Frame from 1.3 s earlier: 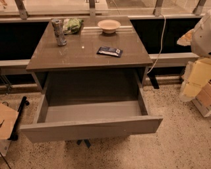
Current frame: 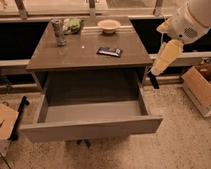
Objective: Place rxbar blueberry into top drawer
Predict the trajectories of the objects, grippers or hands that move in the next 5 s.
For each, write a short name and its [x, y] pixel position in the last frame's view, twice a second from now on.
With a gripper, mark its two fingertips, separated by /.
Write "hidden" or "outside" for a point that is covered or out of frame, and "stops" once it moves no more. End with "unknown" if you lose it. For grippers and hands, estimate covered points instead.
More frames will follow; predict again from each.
robot gripper: [154, 73]/[158, 29] [150, 73]/[156, 31] [137, 68]/[146, 30] [125, 62]/[136, 28] [119, 62]/[132, 30] [110, 61]/[126, 33] [105, 60]/[122, 36] [104, 57]/[119, 38] [103, 55]/[116, 41] [104, 54]/[113, 43] [105, 52]/[110, 45]

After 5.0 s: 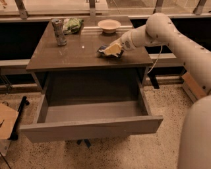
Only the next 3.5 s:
dark blue rxbar blueberry bar: [110, 52] [111, 47] [108, 51] [102, 73] [100, 89] [101, 98] [102, 99] [105, 100]
robot gripper: [105, 52]/[110, 45] [105, 49]/[111, 40] [103, 52]/[108, 43] [97, 75]/[103, 65] [95, 90]/[101, 81] [96, 99]/[101, 90] [97, 100]/[103, 93] [100, 100]/[106, 93]

